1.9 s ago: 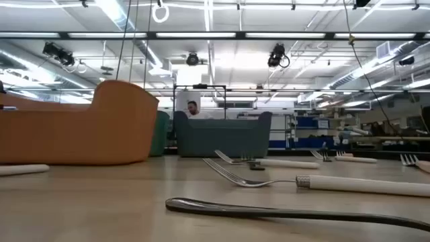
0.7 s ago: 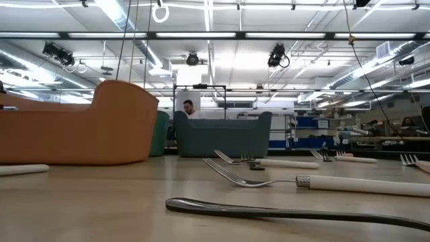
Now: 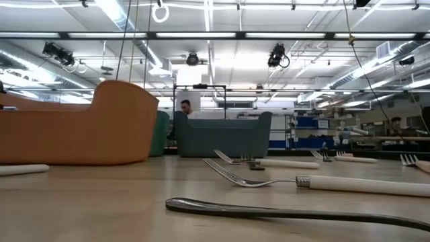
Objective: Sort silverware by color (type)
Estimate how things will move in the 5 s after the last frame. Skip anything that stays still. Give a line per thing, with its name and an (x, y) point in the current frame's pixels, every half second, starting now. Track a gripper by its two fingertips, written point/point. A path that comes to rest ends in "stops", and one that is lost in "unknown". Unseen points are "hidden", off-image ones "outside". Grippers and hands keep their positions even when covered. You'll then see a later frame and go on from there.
robot's right gripper: outside outside outside outside outside outside outside outside outside outside outside/(281, 2)

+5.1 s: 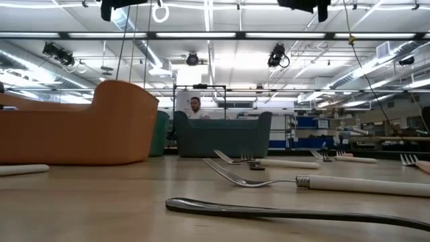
robot's left gripper: (148, 0)/outside (147, 6)/(148, 3) (146, 2)/outside outside (122, 13)/(123, 11) (117, 20)/(117, 18) (113, 25)/(113, 22) (113, 25)/(113, 22) (114, 23)/(115, 21) (115, 23)/(116, 20) (119, 27)/(120, 25)
robot's right gripper: (277, 3)/(278, 6) (268, 35)/(271, 39) (252, 36)/(256, 40) (231, 28)/(234, 32) (218, 52)/(221, 56) (214, 79)/(217, 81) (222, 91)/(223, 92) (255, 121)/(255, 121) (270, 142)/(269, 141) (267, 157)/(267, 156) (272, 178)/(273, 176)

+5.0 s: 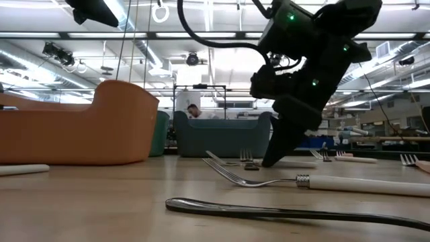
white-handled fork: (264, 163) (263, 161) (245, 81) (237, 108) hidden hidden hidden hidden hidden hidden hidden
all-metal silver fork: (249, 163) (259, 162) stops
robot's left gripper: (119, 27)/(120, 25) (120, 29)/(121, 27) (120, 29)/(121, 27) (121, 31)/(122, 28) (121, 31)/(121, 28) (119, 21)/(119, 16) (83, 18)/(81, 12) (21, 17)/(18, 7) outside outside outside
robot's right gripper: (272, 178)/(273, 176) (275, 158)/(275, 158) (236, 77)/(238, 78) (230, 108)/(231, 107) (227, 105)/(231, 104) (220, 51)/(224, 51) (235, 25)/(240, 24) (245, 34)/(249, 32) stops

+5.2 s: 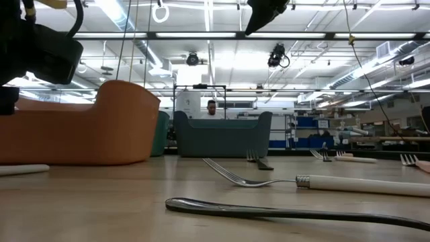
peach-handled fork: hidden hidden hidden hidden hidden hidden (54, 46) (64, 89) (54, 108) hidden hidden
white-handled utensil: (20, 170) (20, 170) (20, 170) (16, 169) (9, 167) stops
robot's left gripper: outside outside outside outside outside (40, 39)/(41, 38) (121, 57)/(121, 57) (109, 105)/(109, 105) (121, 123)/(121, 123) (133, 124)/(133, 123) (132, 123)/(134, 121)
robot's right gripper: (247, 34)/(250, 32) (247, 35)/(251, 32) (246, 35)/(250, 32) (246, 35)/(249, 33) (246, 35)/(249, 33) (245, 33)/(248, 30) (246, 35)/(249, 32) (253, 49)/(256, 47) (256, 61)/(260, 60) (263, 68)/(268, 67) (265, 71)/(270, 71)

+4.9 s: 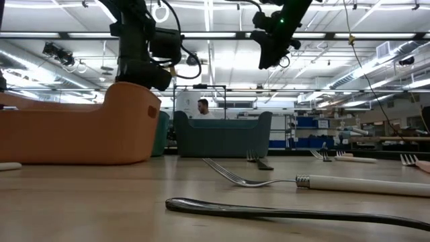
all-metal silver fork: (259, 162) (259, 162) (259, 162) (259, 162) (259, 162) (259, 162) (259, 162) (259, 162) (272, 161) (270, 93) (244, 47)
robot's left gripper: (132, 124)/(134, 122) (157, 91)/(159, 88) (171, 66)/(174, 61) (168, 63)/(169, 58) (173, 59)/(172, 53) (179, 60)/(179, 55) (183, 60)/(184, 56) (183, 61)/(184, 56) (183, 61)/(183, 57) (188, 59)/(189, 55) (225, 31)/(228, 25)
robot's right gripper: (261, 68)/(266, 68) (287, 88)/(292, 90) (277, 87)/(281, 90) (344, 79)/(354, 83) (324, 77)/(338, 82) (260, 128)/(273, 131) (248, 157)/(261, 159) (253, 163)/(260, 164) (262, 161)/(263, 161) (259, 90)/(259, 91) (236, 35)/(237, 36)

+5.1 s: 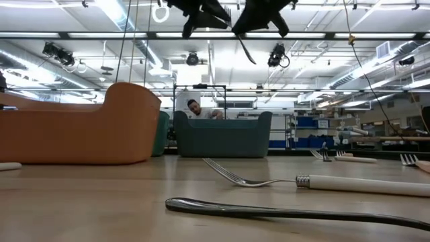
all-metal silver fork: (239, 38) (237, 40) (233, 45) (212, 54) (167, 62) (137, 77) hidden hidden hidden hidden hidden
robot's left gripper: (227, 27)/(230, 20) (228, 27)/(231, 21) (225, 29)/(225, 29) (210, 48)/(210, 48) (174, 55)/(175, 55) (135, 77)/(135, 77) (132, 88)/(133, 89) (148, 72)/(149, 72) (161, 60)/(162, 60) (167, 57)/(167, 57) (174, 54)/(175, 54)
robot's right gripper: (235, 33)/(235, 33) (231, 36)/(231, 37) (230, 40)/(231, 41) (236, 47)/(241, 49) (247, 60)/(251, 62) (253, 71)/(257, 72) (278, 72)/(282, 73) (289, 59)/(291, 64) (376, 55)/(382, 60) outside outside

